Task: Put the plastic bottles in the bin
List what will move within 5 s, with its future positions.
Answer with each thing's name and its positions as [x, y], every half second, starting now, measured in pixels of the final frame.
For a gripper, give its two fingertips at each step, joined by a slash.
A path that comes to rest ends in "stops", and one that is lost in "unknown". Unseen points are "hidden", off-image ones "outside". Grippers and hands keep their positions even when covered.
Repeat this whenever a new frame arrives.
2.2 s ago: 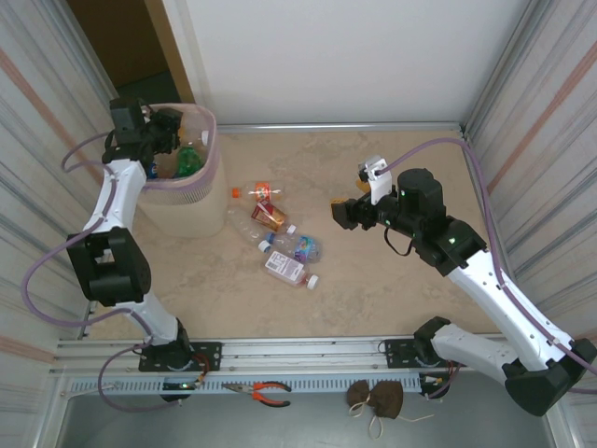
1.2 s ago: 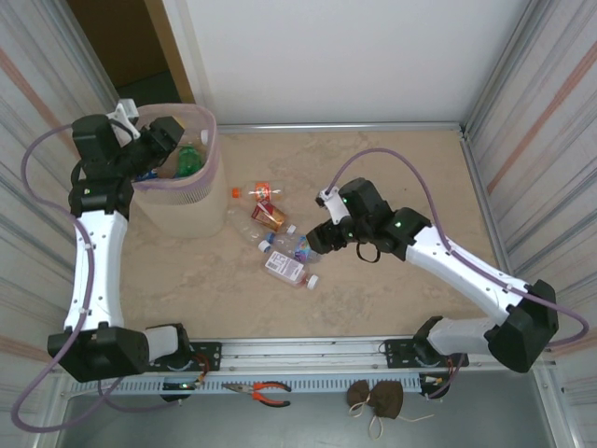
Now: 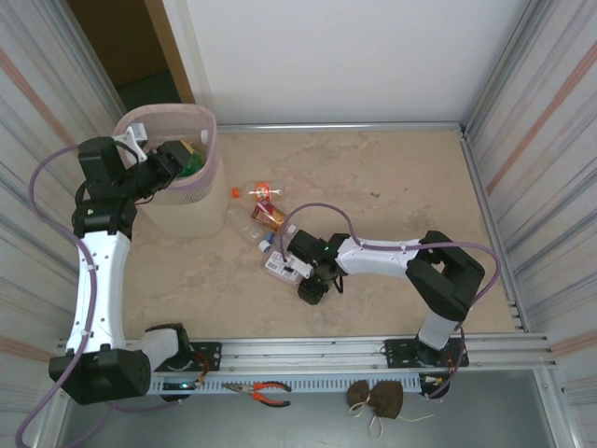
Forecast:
square bottle with white label: [288, 270] [284, 269] [279, 229] [285, 183] [286, 176] [286, 175] [252, 168] [211, 159] [171, 151] stops
robot's left gripper: [184, 158]/[191, 149] [184, 161]/[193, 151] [195, 166]/[208, 155] [248, 178]/[265, 172] [272, 179]/[287, 178] [277, 175]/[287, 174] [246, 155]/[256, 153] [160, 136]/[165, 127] [152, 154]/[154, 142] [164, 157]/[164, 143] [160, 163]/[158, 138]
robot's right gripper: [308, 295]/[317, 280] [307, 291]/[313, 281] [297, 262]/[305, 252] [290, 218]/[300, 211] [287, 215]/[297, 208] [288, 214]/[298, 208] [297, 207]/[319, 193] [314, 198]/[337, 186] stops

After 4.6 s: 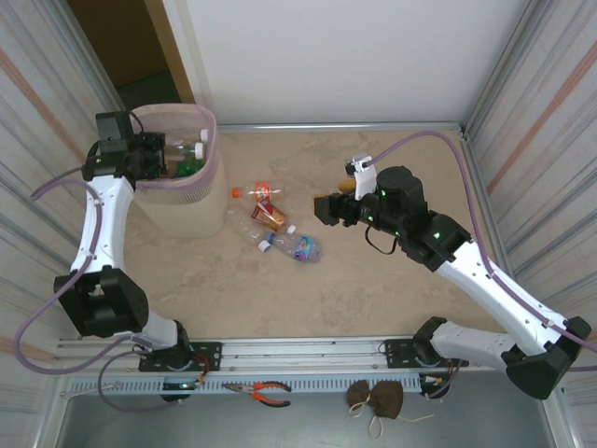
blue-capped bottle with colourful label: [296, 246] [296, 246] [296, 246] [296, 246] [296, 246] [296, 246] [296, 246] [293, 249] [293, 250] [296, 235] [293, 210]
robot's left gripper: [165, 158]/[164, 142] [157, 161]/[155, 136] [171, 116]/[172, 102] [187, 137]/[189, 125] [171, 142]/[174, 130] [165, 128]/[170, 118] [175, 155]/[183, 145] [176, 154]/[184, 145] [177, 156]/[184, 146] [189, 156]/[198, 148] [237, 156]/[248, 154]
robot's right gripper: [316, 197]/[339, 186] [317, 197]/[340, 186] [316, 197]/[340, 186] [316, 197]/[340, 186] [317, 198]/[340, 187] [310, 223]/[330, 210] [309, 254]/[319, 232] [302, 264]/[308, 241] [304, 264]/[308, 247] [309, 256]/[315, 239] [298, 231]/[307, 213]

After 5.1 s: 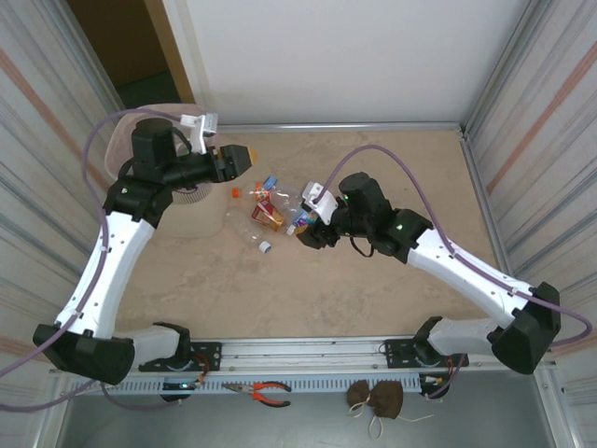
blue-capped bottle with colourful label: [292, 204] [293, 198] [291, 194] [284, 186] [215, 147] [166, 158] [158, 169] [157, 171] stops
robot's left gripper: [244, 157]/[256, 156] [267, 167]/[279, 170] [273, 167]/[280, 169] [267, 162]/[273, 164] [192, 121]/[203, 123] [156, 120]/[168, 127] [149, 149]/[159, 157] [150, 148]/[170, 164] [160, 140]/[175, 149] [172, 167]/[180, 169] [173, 156]/[183, 159]
robot's right gripper: [297, 229]/[306, 211] [295, 223]/[305, 204] [295, 220]/[305, 201] [295, 222]/[312, 194] [311, 215]/[332, 186] [311, 216]/[332, 188] [310, 216]/[331, 188] [311, 216]/[331, 188] [311, 216]/[332, 188] [312, 216]/[332, 188] [309, 217]/[330, 193]

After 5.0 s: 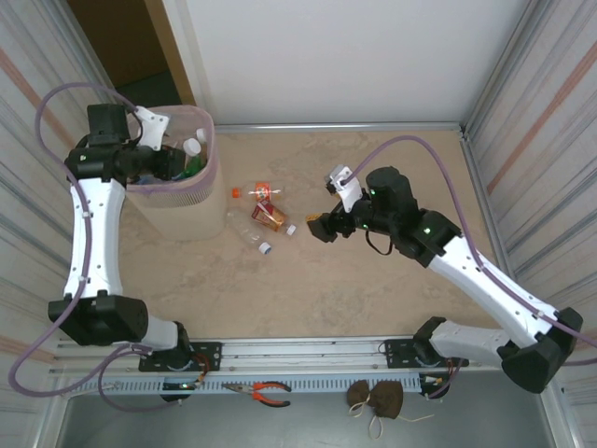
clear unlabelled bottle: [247, 229] [247, 229] [247, 229] [247, 228] [248, 227] [252, 219] [260, 196] [268, 173] [258, 156] [222, 147] [186, 138]
robot's left gripper: [173, 156]/[183, 159] [168, 144]/[181, 145] [164, 144]/[179, 144] [166, 146]/[181, 145] [167, 148]/[182, 147] [178, 150]/[192, 148] [223, 155]/[244, 156] [261, 158]/[281, 158] [268, 161]/[285, 159] [269, 156]/[283, 155] [192, 118]/[213, 123]
robot's right gripper: [309, 217]/[330, 193] [282, 237]/[300, 222] [259, 248]/[276, 238] [260, 256]/[271, 250] [263, 255]/[270, 252] [268, 247]/[275, 243] [277, 207]/[284, 204] [279, 202]/[286, 199] [280, 201]/[287, 199] [279, 199]/[297, 192] [316, 186]/[337, 183]

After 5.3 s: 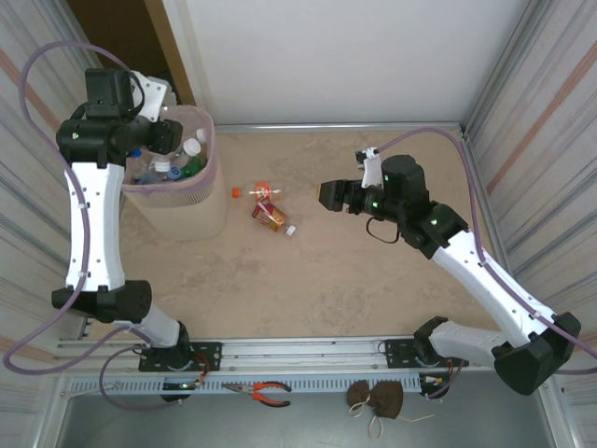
clear unlabelled bottle: [164, 133] [151, 148] [142, 157] [141, 156] stops
robot's left gripper: [152, 125]/[175, 132] [133, 144]/[157, 153] [119, 148]/[155, 158] [128, 141]/[151, 147] [121, 151]/[142, 154] [128, 143]/[158, 145] [172, 142]/[184, 142] [168, 143]/[182, 143] [151, 133]/[168, 133] [168, 154]/[183, 152] [172, 152]/[186, 151]
robot's right gripper: [320, 188]/[341, 186] [322, 191]/[341, 190] [322, 190]/[342, 189] [322, 190]/[341, 189] [320, 190]/[340, 190] [320, 190]/[340, 189] [317, 193]/[337, 192] [313, 192]/[333, 191] [300, 200]/[320, 197] [285, 223]/[299, 215] [282, 237]/[292, 228]

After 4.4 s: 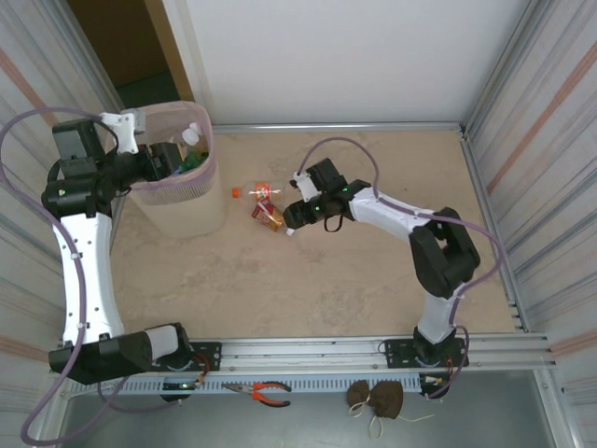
amber bottle with red label: [272, 217] [272, 217] [272, 217] [276, 213] [285, 205] [295, 190] [297, 190] [296, 183] [257, 148] [186, 110] [161, 108]
robot's left gripper: [166, 152]/[181, 151] [171, 153]/[185, 152] [174, 154]/[187, 152] [182, 154]/[195, 152] [229, 171]/[249, 166] [265, 180]/[292, 170] [280, 184]/[301, 173] [285, 179]/[300, 171] [250, 138]/[263, 127] [144, 108]/[151, 90] [147, 112]/[151, 94]
robot's right gripper: [287, 219]/[302, 212] [282, 235]/[293, 226] [285, 233]/[291, 228] [290, 242]/[296, 236] [297, 223]/[304, 217] [305, 213]/[313, 207] [306, 211]/[314, 205] [306, 211]/[317, 203] [317, 199]/[341, 185] stops

